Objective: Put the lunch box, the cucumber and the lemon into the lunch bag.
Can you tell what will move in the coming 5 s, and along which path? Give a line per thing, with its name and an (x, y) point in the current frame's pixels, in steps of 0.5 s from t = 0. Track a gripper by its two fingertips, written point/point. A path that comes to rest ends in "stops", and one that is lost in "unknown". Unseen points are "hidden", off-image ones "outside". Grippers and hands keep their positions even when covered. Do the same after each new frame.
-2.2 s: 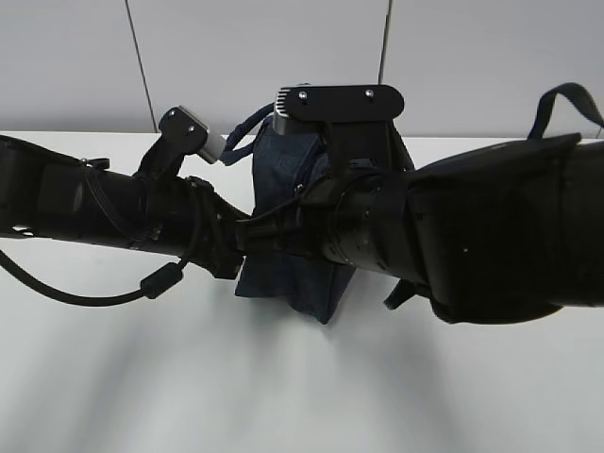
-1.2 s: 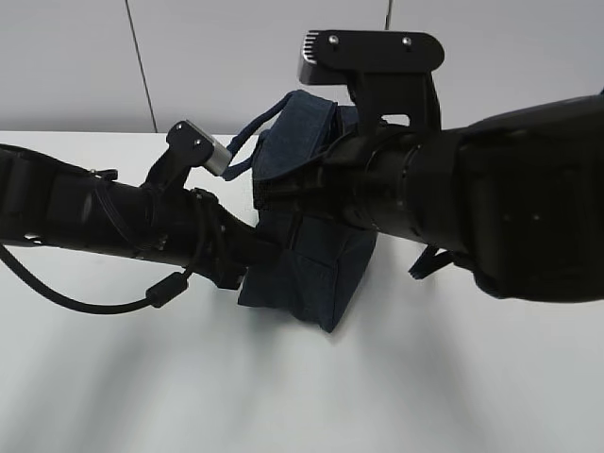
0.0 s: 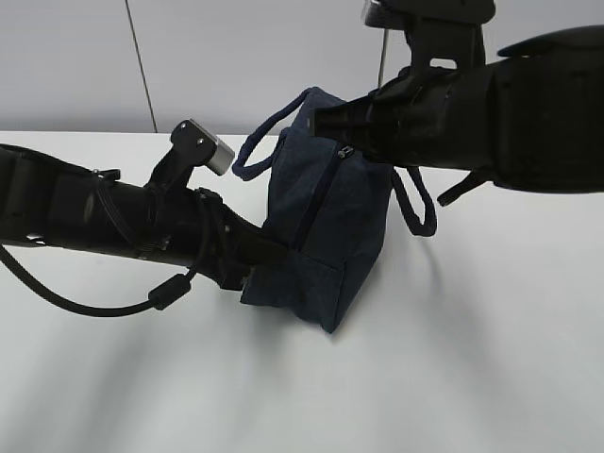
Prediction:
dark blue lunch bag: (326, 209) (331, 212) (334, 217) (336, 216) (334, 216) (335, 217) (334, 217) (333, 217) (332, 217) stops
robot's left gripper: (286, 250)/(287, 251) (305, 262)/(305, 263) (306, 264)/(307, 264) (308, 265)/(309, 266) (308, 265)/(309, 266) (307, 265)/(311, 268) (294, 222)/(315, 229) (283, 187)/(306, 184) (272, 171)/(298, 166) (293, 164)/(321, 155) (311, 176)/(321, 172)
robot's right gripper: (360, 133)/(360, 133) (330, 115)/(330, 115) (342, 108)/(342, 108) (339, 94)/(339, 94) (339, 71)/(339, 71) (344, 72)/(344, 72) (339, 71)/(339, 71) (337, 71)/(337, 71) stops

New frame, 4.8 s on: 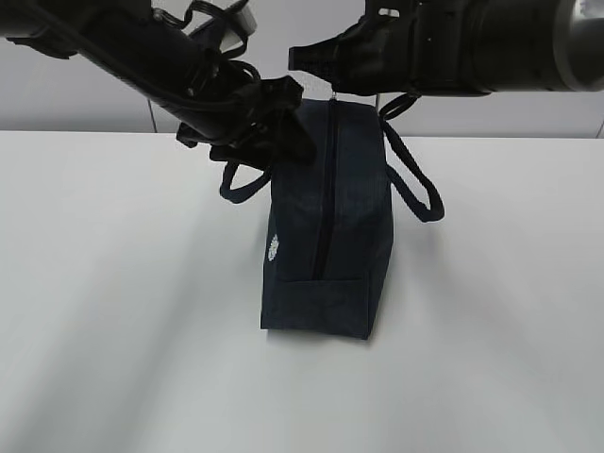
dark blue lunch bag: (330, 217) (324, 217) (321, 222) (321, 222) (322, 225) (325, 228) (326, 228) (328, 227) (327, 226) stops
robot's left gripper: (301, 171)/(327, 162) (315, 179)/(316, 178) (312, 193)/(313, 193) (312, 198)/(313, 198) (314, 204)/(315, 204) (318, 207)/(319, 207) (315, 212)/(316, 212) (312, 183)/(334, 181) (297, 117)/(319, 112) (313, 130)/(334, 126) (324, 150)/(335, 148)
robot's right gripper: (334, 71)/(334, 71) (333, 72)/(333, 72) (340, 77)/(340, 77) (339, 69)/(339, 69) (342, 78)/(342, 78) (355, 91)/(355, 91) (352, 103)/(352, 103) (359, 87)/(359, 87) (354, 85)/(354, 85) stops

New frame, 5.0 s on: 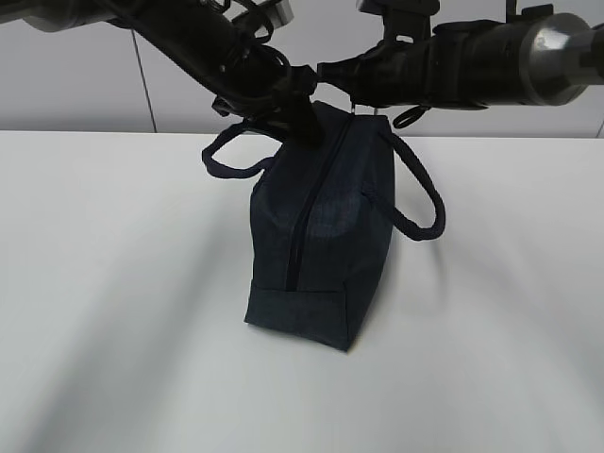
dark blue lunch bag: (323, 226) (318, 228) (316, 231) (315, 232) (309, 233) (308, 230) (304, 229) (299, 232) (294, 235) (289, 237) (283, 242)
robot's left gripper: (324, 150)/(335, 148) (326, 160)/(326, 160) (326, 163)/(326, 163) (329, 160)/(330, 160) (323, 163)/(323, 163) (323, 160)/(323, 160) (323, 162)/(323, 162) (316, 166)/(316, 166) (308, 168)/(308, 168) (305, 169)/(305, 169) (303, 173)/(303, 173)
robot's right gripper: (350, 84)/(350, 84) (352, 85)/(352, 85) (355, 94)/(355, 94) (355, 98)/(355, 98) (342, 92)/(342, 92) (338, 73)/(338, 73) (340, 72)/(340, 72) (335, 91)/(335, 91) (334, 90)/(334, 90) (314, 103)/(314, 103) (312, 104)/(312, 104)

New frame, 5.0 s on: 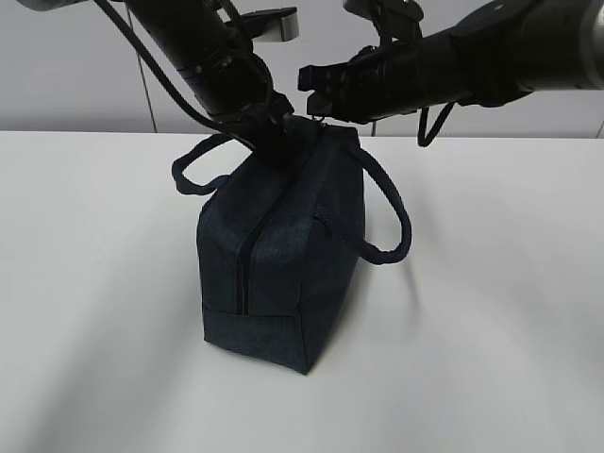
robot's left gripper: (303, 173)/(303, 173) (303, 173)/(303, 173) (304, 173)/(304, 173) (315, 175)/(315, 175) (316, 176)/(316, 176) (318, 176)/(318, 176) (320, 177)/(320, 177) (317, 177)/(317, 177) (316, 178)/(316, 178) (298, 166)/(319, 170) (284, 120)/(306, 124)
robot's right gripper: (310, 107)/(310, 107) (329, 121)/(329, 121) (342, 102)/(342, 102) (349, 98)/(349, 98) (352, 109)/(352, 109) (346, 110)/(346, 110) (346, 129)/(346, 129) (344, 141)/(344, 141) (348, 139)/(348, 139) (344, 132)/(344, 132) (343, 124)/(343, 124)

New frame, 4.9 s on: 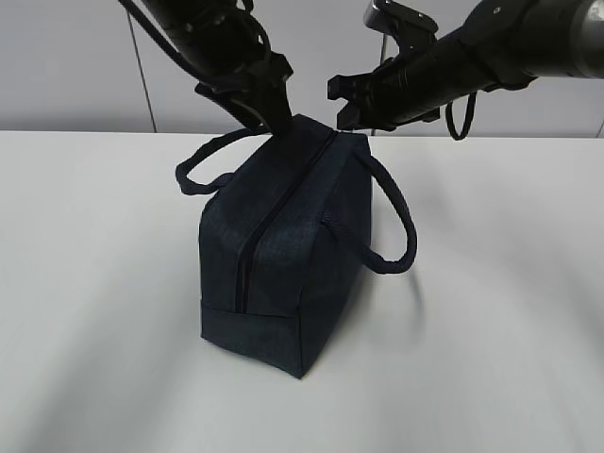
robot's left gripper: (284, 136)/(307, 140) (285, 127)/(307, 130) (294, 164)/(306, 166) (302, 165)/(302, 165) (312, 166)/(312, 166) (313, 166)/(313, 166) (312, 166)/(312, 166) (312, 166)/(312, 166) (312, 167)/(312, 167) (304, 164)/(313, 166) (277, 124)/(302, 128)
robot's right gripper: (344, 124)/(344, 124) (343, 125)/(343, 125) (343, 125)/(343, 125) (347, 119)/(347, 119) (346, 146)/(346, 146) (351, 163)/(351, 163) (349, 165)/(349, 165) (350, 166)/(350, 166) (345, 159)/(359, 163) (351, 107)/(378, 109) (380, 92)/(410, 89)

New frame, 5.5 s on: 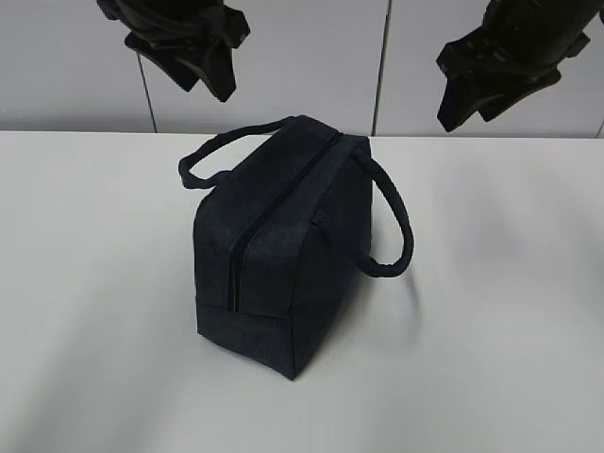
robot's left gripper: (222, 100)/(250, 106) (132, 81)/(165, 88) (41, 34)/(73, 39) outside outside stops
robot's right gripper: (444, 124)/(477, 116) (486, 78)/(525, 71) (596, 36)/outside outside outside stops

